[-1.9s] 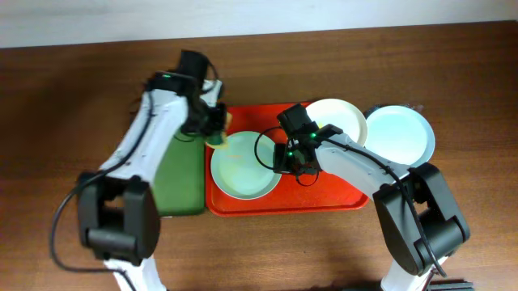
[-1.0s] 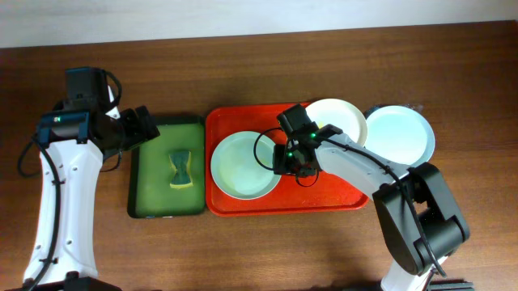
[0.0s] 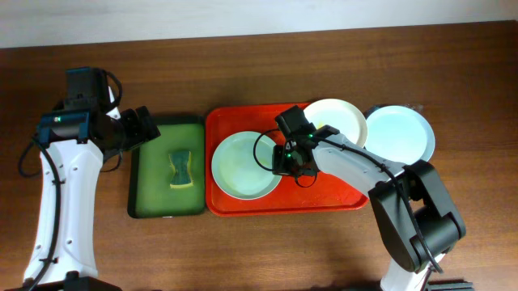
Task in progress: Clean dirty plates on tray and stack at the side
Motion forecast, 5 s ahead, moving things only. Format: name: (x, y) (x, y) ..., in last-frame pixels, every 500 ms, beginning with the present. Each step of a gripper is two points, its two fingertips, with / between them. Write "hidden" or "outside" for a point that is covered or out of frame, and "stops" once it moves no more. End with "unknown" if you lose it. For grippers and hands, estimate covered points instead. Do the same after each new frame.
pale green plate: (246, 165) (248, 165) (254, 165) (254, 165) (248, 163) (216, 156) (185, 148) (186, 136) (235, 117) (284, 98) (333, 98)
robot's left gripper: (112, 149)/(152, 129) (113, 149)/(152, 129) (101, 144)/(142, 124) (95, 127)/(135, 106) (54, 142)/(91, 112) stops
robot's right gripper: (283, 170)/(283, 170) (284, 169)/(284, 169) (290, 167)/(291, 167) (291, 168)/(291, 168) (291, 168)/(291, 168) (299, 153)/(299, 153) (230, 146)/(231, 146) (174, 124)/(174, 124) (177, 115)/(177, 115) (232, 108)/(232, 108) (433, 134)/(433, 134)

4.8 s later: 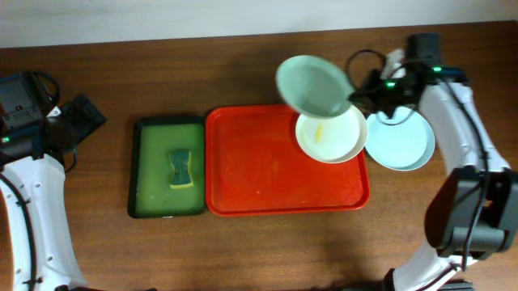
pale green plate: (314, 86) (362, 115) (401, 137) stops
white plate: (331, 130) (331, 130) (330, 131) (323, 133) (305, 142) (279, 155) (263, 163) (263, 161) stops
robot's left gripper: (55, 142)/(92, 113) (55, 142)/(92, 113) (56, 142)/(92, 113) (55, 142)/(92, 113) (56, 142)/(92, 113) (56, 142)/(92, 113) (56, 142)/(92, 113) (56, 142)/(92, 113) (61, 143)/(97, 114) (162, 138)/(182, 135) (171, 163)/(184, 160)
robot's right gripper: (349, 101)/(349, 101) (453, 148)/(453, 149) (384, 125)/(400, 130) (365, 138)/(365, 138) (304, 154)/(304, 154) (298, 160)/(298, 160) stops

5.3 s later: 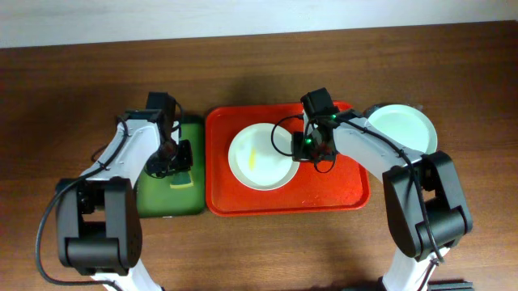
green and yellow sponge: (180, 169) (169, 174) (165, 163) (166, 163) (168, 164) (173, 168) (173, 158) (173, 155) (168, 155) (158, 150) (214, 138)
white plate: (264, 157) (261, 157) (258, 157) (257, 157) (255, 158) stops
robot's left gripper: (174, 172)/(186, 170) (169, 173)/(169, 173) (164, 163)/(164, 163) (164, 163)/(164, 163) (169, 161)/(169, 161) (175, 164)/(175, 164) (173, 162)/(173, 162) (176, 152)/(176, 152) (176, 155)/(176, 155) (159, 150)/(159, 150) (219, 131)/(219, 131)
robot's right gripper: (298, 157)/(299, 157) (295, 157)/(296, 157) (290, 157)/(296, 158) (290, 152)/(290, 152) (289, 160)/(289, 160) (286, 160)/(286, 160) (280, 160)/(291, 161) (286, 163)/(287, 163) stops

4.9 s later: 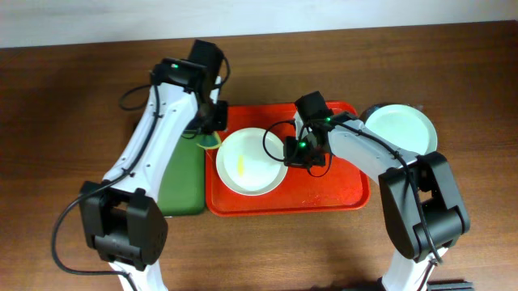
green and yellow sponge: (210, 133) (233, 157) (248, 165) (233, 146) (236, 148) (245, 157) (195, 168) (175, 173) (175, 173) (175, 173) hidden
white plate: (252, 161) (252, 161) (253, 161) (253, 161) (253, 162) (253, 162) (253, 162) (254, 161) (255, 160) (257, 159) (230, 139)
robot's left gripper: (208, 129)/(208, 129) (236, 156)/(236, 156) (254, 164)/(254, 164) (236, 143)/(236, 143) (243, 147)/(243, 147) (252, 158)/(252, 158) (176, 174)/(176, 174) (121, 135)/(164, 122) (97, 141)/(141, 124) (77, 155)/(119, 131) (78, 155)/(119, 131)
robot's right gripper: (287, 164)/(287, 164) (287, 163)/(287, 163) (288, 163)/(288, 163) (288, 159)/(288, 159) (287, 159)/(288, 159) (287, 159)/(288, 159) (287, 160)/(287, 160) (281, 159)/(294, 161) (281, 160)/(295, 162) (287, 162)/(287, 162) (274, 129)/(274, 129)

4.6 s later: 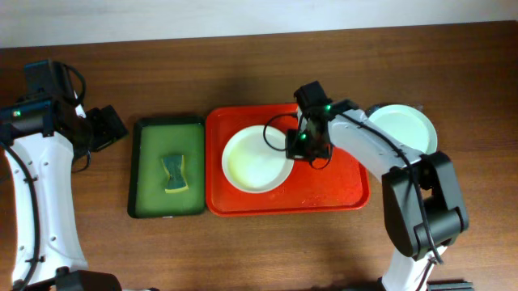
white plate: (257, 159) (223, 134) (189, 109) (229, 111) (313, 124) (382, 121) (404, 135) (398, 135) stops
robot's right gripper: (292, 158)/(292, 159) (250, 131)/(250, 131) (193, 99)/(193, 99) (230, 110)/(230, 110) (349, 130)/(349, 130) (444, 133)/(444, 133) (418, 145)/(436, 159) (335, 148)/(370, 150) (335, 148)/(370, 150) (355, 133)/(402, 123) (377, 204)/(428, 188)

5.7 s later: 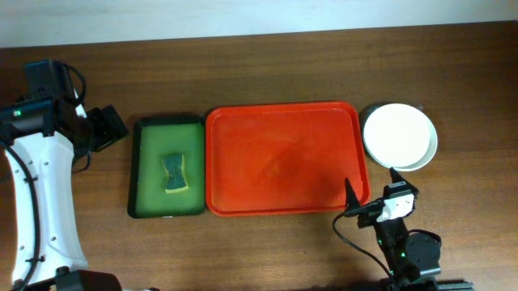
robot's left gripper: (79, 156)/(120, 132) (79, 156)/(120, 132) (79, 156)/(120, 132) (53, 158)/(100, 129) (45, 210)/(101, 188) (83, 180)/(133, 175) (126, 189)/(168, 184) stops

